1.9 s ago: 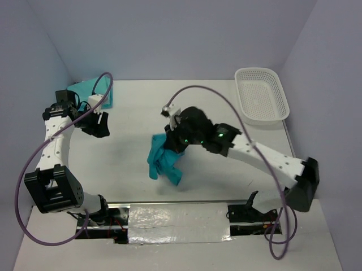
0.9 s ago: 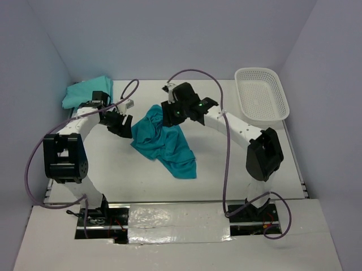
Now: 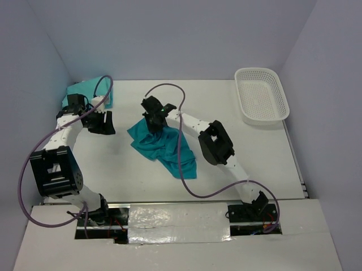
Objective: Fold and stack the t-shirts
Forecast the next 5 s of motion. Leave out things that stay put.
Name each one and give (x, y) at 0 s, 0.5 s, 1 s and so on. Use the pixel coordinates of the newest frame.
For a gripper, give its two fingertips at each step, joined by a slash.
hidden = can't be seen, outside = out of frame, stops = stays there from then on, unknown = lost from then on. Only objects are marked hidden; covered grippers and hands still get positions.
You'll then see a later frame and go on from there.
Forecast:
dark teal t-shirt: (164, 145) (167, 138) (168, 137) (171, 139) (171, 141) (171, 142) (167, 143) (164, 147) (160, 153) (156, 154) (153, 155)
robot's left gripper: (105, 130)/(115, 132) (110, 119)/(120, 123) (140, 122)/(147, 126) (91, 118)/(100, 117) (90, 124)/(99, 123) (90, 124)/(99, 124) (90, 126)/(99, 126) (100, 125)/(109, 126) (121, 144)/(130, 143) (129, 153)/(129, 153) (123, 149)/(123, 149)
robot's right gripper: (151, 131)/(151, 131) (173, 98)/(173, 98) (196, 103)/(212, 106) (120, 133)/(134, 124) (133, 146)/(144, 138) (133, 156)/(143, 148) (130, 162)/(139, 155) (134, 161)/(134, 161) (138, 158)/(138, 158) (140, 157)/(142, 156) (142, 162)/(143, 161)

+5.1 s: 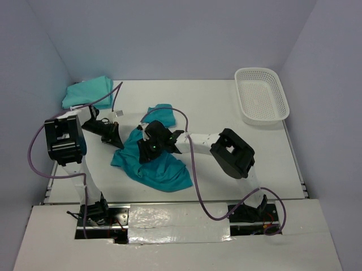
dark teal t-shirt: (152, 155) (154, 151) (157, 148) (161, 145) (167, 142) (168, 141) (166, 136) (176, 83) (176, 100) (170, 105) (164, 86)
robot's left gripper: (124, 148)/(124, 148) (124, 144)/(124, 144) (115, 94)/(125, 98) (161, 68)/(168, 88) (179, 183)/(175, 196) (187, 185)/(186, 194) (175, 163)/(175, 163) (95, 34)/(95, 34) (110, 104)/(110, 104) (111, 162)/(111, 162) (106, 41)/(106, 41)
robot's right gripper: (140, 162)/(144, 160) (134, 159)/(134, 159) (163, 118)/(163, 118) (217, 125)/(217, 125) (229, 117)/(229, 117) (228, 125)/(228, 125) (230, 119)/(230, 119) (252, 37)/(252, 37) (225, 117)/(225, 117) (207, 174)/(207, 174) (209, 44)/(209, 44)

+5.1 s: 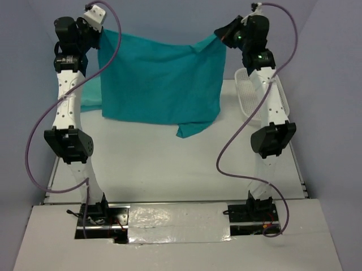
dark teal t-shirt: (163, 82) (168, 68) (177, 114) (172, 139) (171, 137) (170, 135) (168, 133) (168, 132) (168, 133) (169, 136) (166, 146)
robot's left gripper: (102, 29)/(102, 29) (99, 25)/(99, 25) (117, 128)/(117, 128) (113, 165)/(113, 165) (112, 155)/(112, 155) (107, 154)/(107, 154) (107, 151)/(107, 151) (90, 121)/(105, 127) (96, 155)/(110, 159) (110, 155)/(110, 155) (100, 166)/(107, 169)
robot's right gripper: (215, 32)/(215, 32) (231, 27)/(231, 27) (207, 143)/(207, 143) (205, 163)/(205, 163) (203, 139)/(203, 139) (207, 135)/(207, 135) (205, 127)/(205, 127) (204, 121)/(216, 122) (213, 144)/(224, 149) (222, 152)/(222, 152) (225, 166)/(229, 169)

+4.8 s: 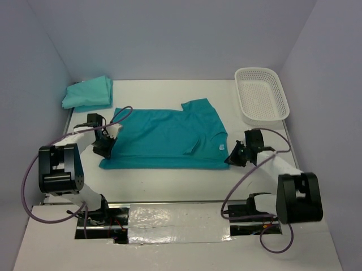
dark teal t-shirt: (169, 138) (165, 148) (165, 148) (165, 148) (165, 148) (165, 148) (165, 148) (164, 149) (161, 152) (161, 160) (161, 160)
robot's left gripper: (109, 158)/(109, 158) (90, 144)/(106, 151) (91, 123)/(108, 129) (88, 128)/(105, 133) (93, 124)/(104, 127) (101, 116)/(114, 117) (110, 117)/(118, 117) (114, 119)/(114, 119) (105, 119)/(105, 119) (104, 148)/(104, 148) (99, 153)/(104, 160)
robot's right gripper: (226, 161)/(226, 161) (230, 156)/(237, 162) (188, 161)/(188, 161) (178, 156)/(178, 156) (175, 113)/(181, 113) (202, 106)/(212, 110) (196, 107)/(203, 110) (199, 115)/(199, 115) (211, 124)/(211, 124) (210, 148)/(210, 148) (207, 156)/(213, 157)

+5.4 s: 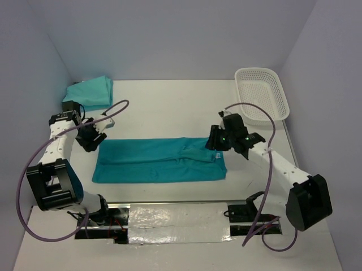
robot's left gripper: (90, 141)/(96, 149) (104, 153)/(107, 155) (103, 158)/(106, 160) (102, 156)/(105, 158) (105, 141)/(110, 144) (105, 145)/(109, 148) (103, 145)/(108, 148) (103, 143)/(108, 146) (103, 143)/(108, 146) (100, 143)/(107, 147) (94, 133)/(105, 137)
robot's right gripper: (205, 146)/(212, 146) (182, 145)/(187, 145) (183, 162)/(183, 162) (182, 164)/(182, 163) (190, 152)/(190, 152) (194, 172)/(194, 172) (199, 171)/(200, 171) (203, 173)/(205, 173) (204, 180)/(204, 180) (206, 182)/(210, 183) (211, 146)/(221, 150)

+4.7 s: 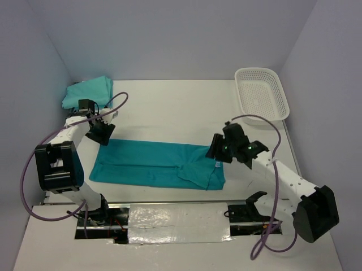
dark teal t-shirt: (158, 164) (158, 163) (161, 151) (166, 135) (167, 132) (166, 132) (167, 127) stops
robot's left gripper: (98, 139)/(107, 144) (97, 134)/(104, 136) (92, 144)/(92, 144) (91, 141)/(97, 143) (109, 138)/(115, 141) (118, 144)/(118, 144) (119, 156)/(120, 158) (102, 137)/(104, 141) (114, 143)/(113, 148) (123, 157)/(121, 162) (121, 151)/(119, 157)
robot's right gripper: (206, 156)/(215, 159) (213, 147)/(219, 149) (212, 129)/(212, 129) (197, 99)/(206, 102) (212, 95)/(223, 100) (206, 105)/(212, 109) (199, 95)/(199, 95) (205, 90)/(217, 100) (192, 109)/(207, 116) (151, 166)/(162, 172) (148, 168)/(151, 170)

